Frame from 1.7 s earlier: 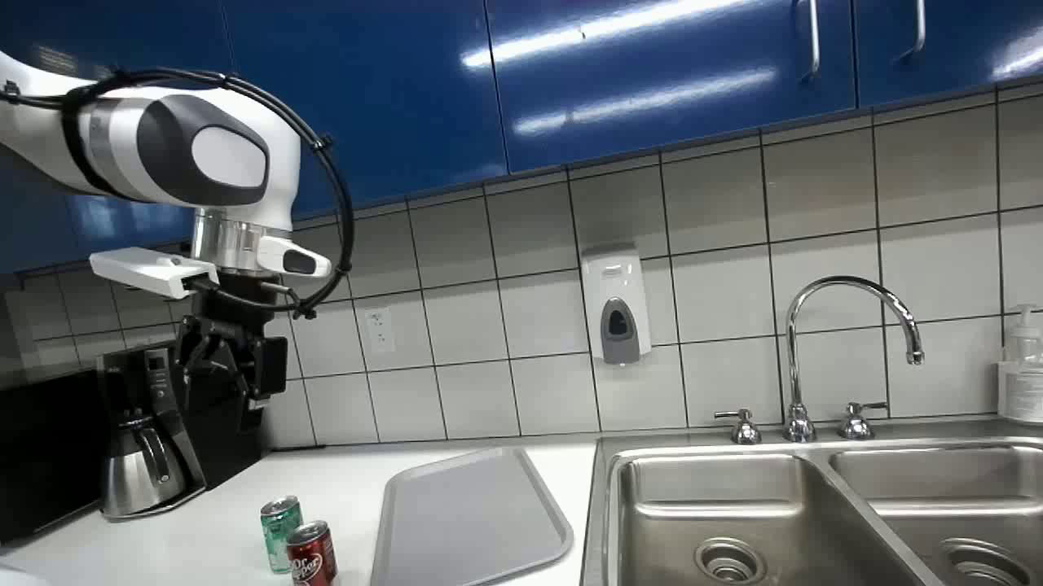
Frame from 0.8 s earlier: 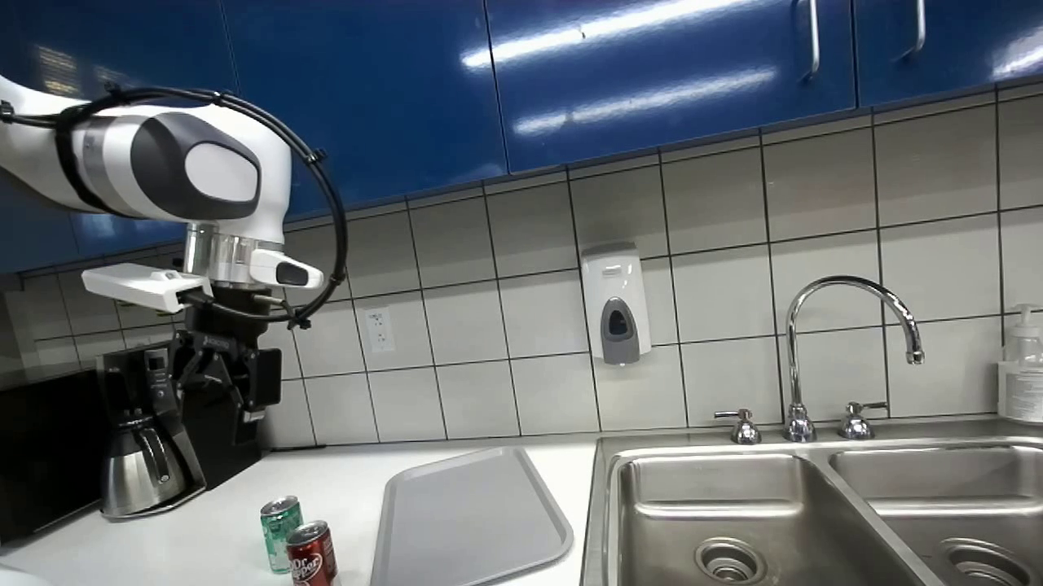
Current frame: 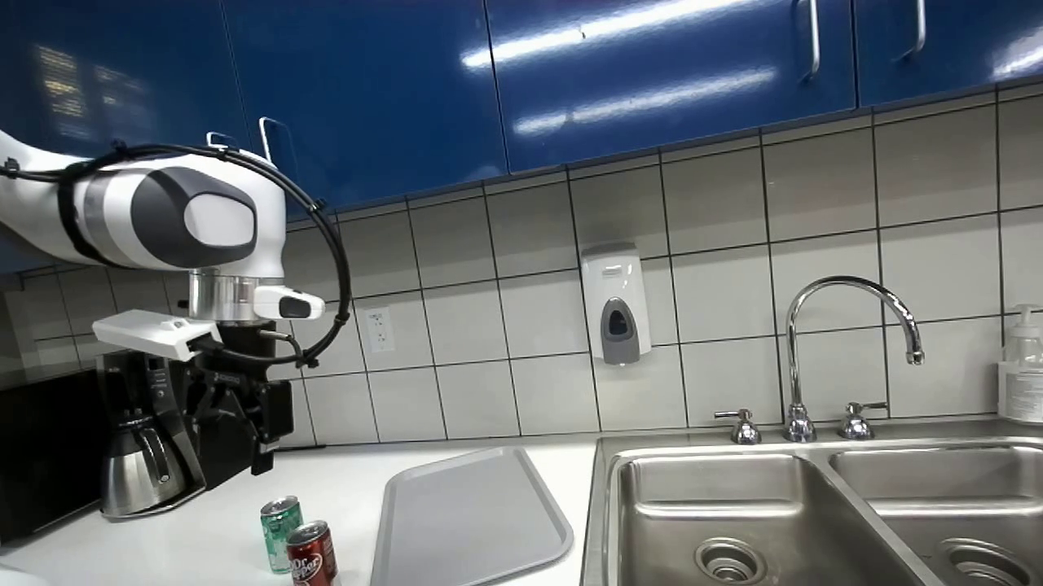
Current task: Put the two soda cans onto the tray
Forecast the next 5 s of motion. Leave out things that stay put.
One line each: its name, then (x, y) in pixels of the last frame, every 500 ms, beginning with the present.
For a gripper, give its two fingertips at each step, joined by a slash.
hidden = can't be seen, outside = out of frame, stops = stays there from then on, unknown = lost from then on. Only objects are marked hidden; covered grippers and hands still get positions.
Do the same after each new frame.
gripper: (265, 470)/(211, 455) (284, 487)/(231, 475) (298, 505)/(243, 497) (313, 521)/(258, 517) (322, 535)/(267, 532) (329, 542)/(274, 541) (330, 547)/(277, 546) (332, 552)/(280, 552) (334, 555)/(283, 555) (332, 559)/(287, 559) (330, 562)/(296, 561)

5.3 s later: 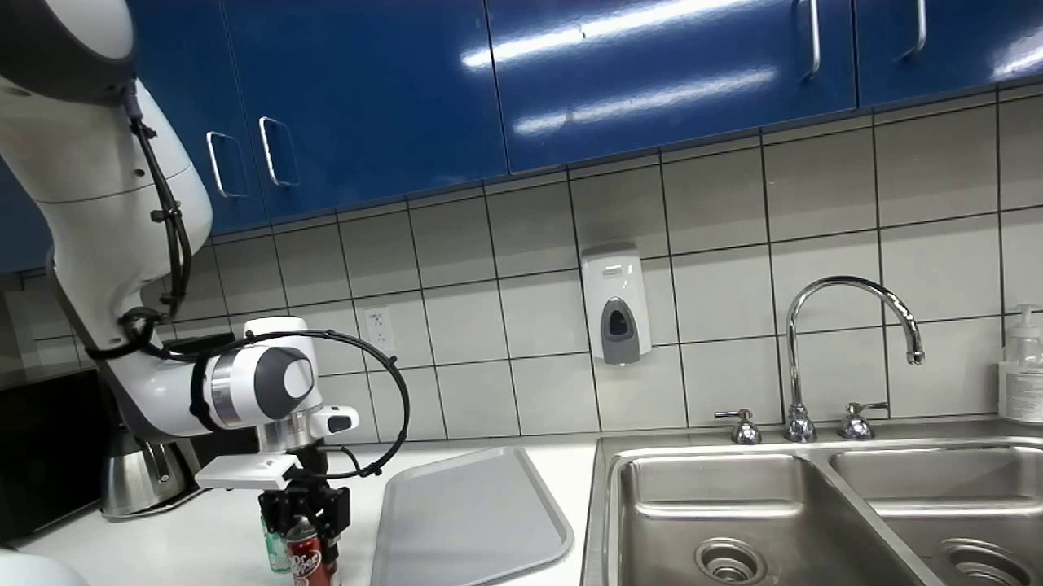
red Dr Pepper can: (308, 558) (318, 542) (333, 520) (362, 511) (391, 504) (426, 506) (455, 506) (476, 509) (485, 509) stops
gripper: (332, 559)/(298, 559) (337, 541)/(305, 540) (349, 515)/(318, 514) (377, 505)/(347, 502) (406, 501)/(378, 497) (441, 504)/(414, 498) (471, 506)/(444, 500) (491, 506)/(465, 499) (500, 507)/(473, 500) (507, 504)/(469, 494) (515, 496)/(475, 485)

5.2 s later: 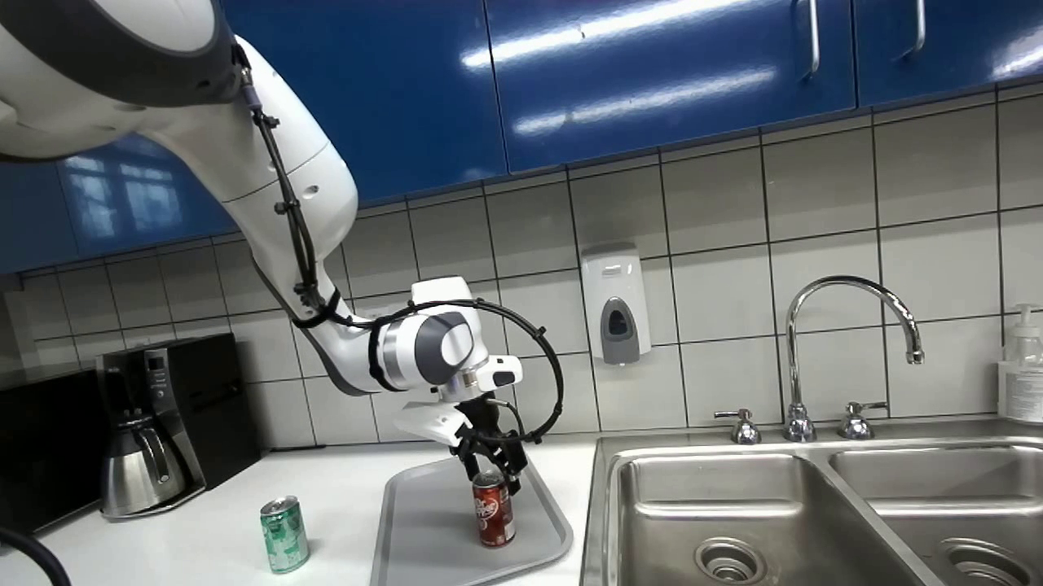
gripper: (516, 491)/(476, 480) (513, 473)/(474, 462) (499, 451)/(459, 442) (456, 440)/(416, 433) (407, 433)/(365, 427) (373, 432)/(331, 427) (341, 438)/(297, 434) (311, 453)/(263, 451) (302, 463)/(252, 463) (303, 461)/(253, 463) (309, 449)/(257, 458)

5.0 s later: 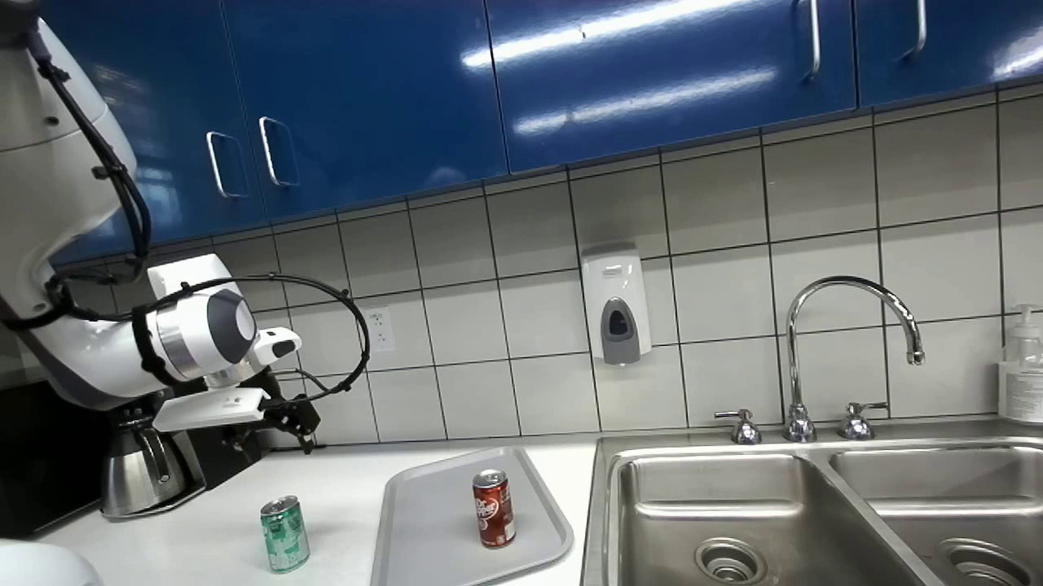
gripper: (309, 449)/(257, 458) (309, 463)/(257, 472) (310, 467)/(258, 475) (305, 472)/(253, 481) (301, 479)/(249, 488) (305, 487)/(253, 497) (304, 494)/(251, 506) (310, 500)/(257, 514) (307, 508)/(253, 523) (309, 513)/(256, 527) (305, 520)/(267, 530)

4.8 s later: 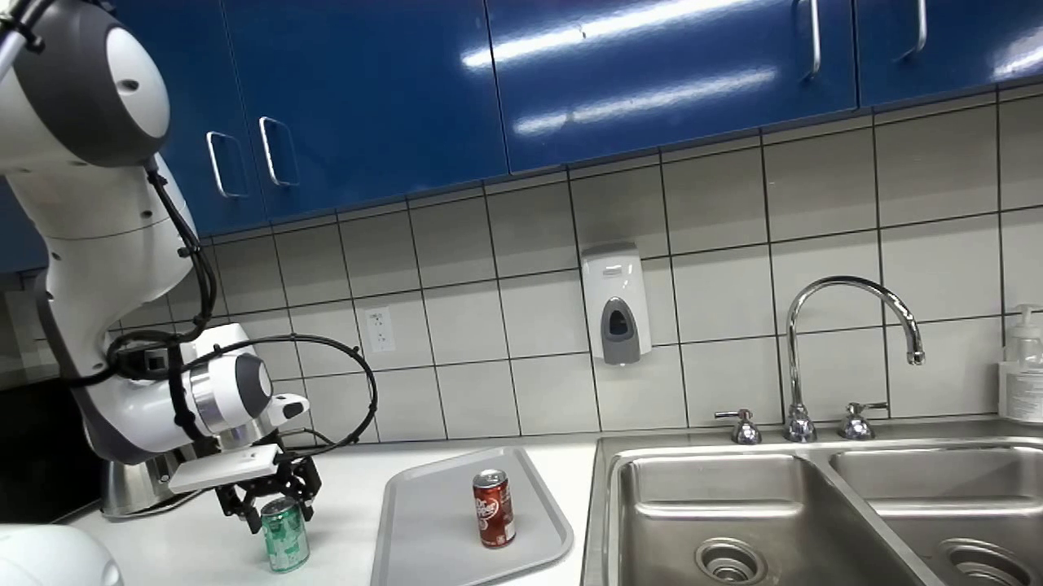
green soda can: (285, 534) (284, 534) (288, 529) (297, 513) (315, 501) (336, 490) (358, 485) (379, 483) (397, 483) (410, 495) (418, 502)
gripper: (309, 516)/(259, 529) (304, 520)/(268, 530) (308, 514)/(273, 523) (316, 501)/(282, 509) (332, 488)/(299, 496) (354, 478)/(322, 486) (374, 474)/(344, 481) (396, 471)/(366, 477) (413, 471)/(384, 477) (426, 483)/(397, 489) (434, 491)/(404, 497)

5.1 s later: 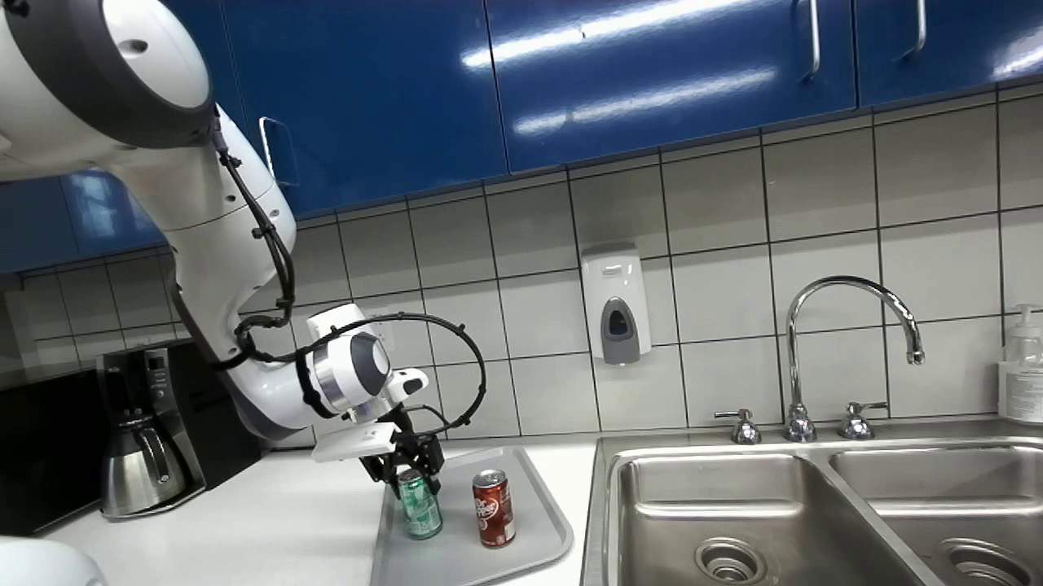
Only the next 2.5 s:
gripper: (436, 490)/(404, 496) (444, 481)/(401, 489) (444, 465)/(402, 473) (428, 445)/(386, 455) (388, 433)/(345, 444) (331, 436)/(285, 448)

